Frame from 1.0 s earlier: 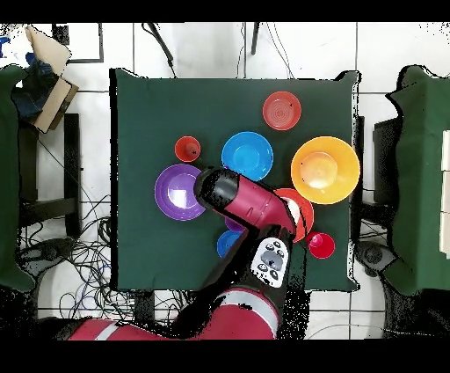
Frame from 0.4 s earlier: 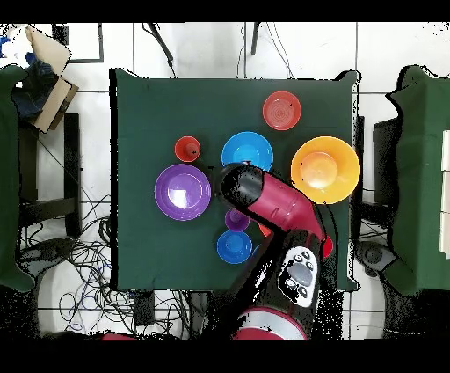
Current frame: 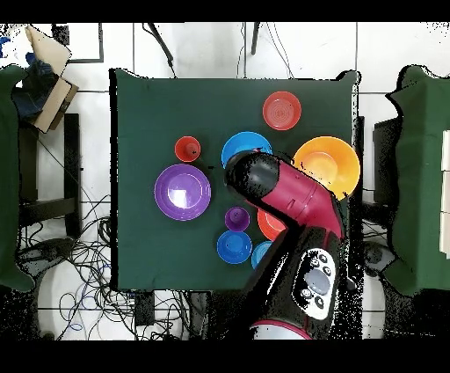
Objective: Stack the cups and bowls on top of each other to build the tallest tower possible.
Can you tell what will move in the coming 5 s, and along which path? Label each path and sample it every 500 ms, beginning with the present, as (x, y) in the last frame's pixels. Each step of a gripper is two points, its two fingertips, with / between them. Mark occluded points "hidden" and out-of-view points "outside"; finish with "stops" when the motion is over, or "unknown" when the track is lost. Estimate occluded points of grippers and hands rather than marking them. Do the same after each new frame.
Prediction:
gripper: (263, 161)/(269, 174) (252, 155)/(259, 169) (235, 155)/(243, 168) (220, 162)/(228, 174) (216, 181)/(224, 192) (220, 193)/(228, 204) (224, 195)/(231, 206) (228, 199)/(234, 210) (235, 201)/(241, 213) (227, 204)/(232, 216) (226, 207)/(226, 207)

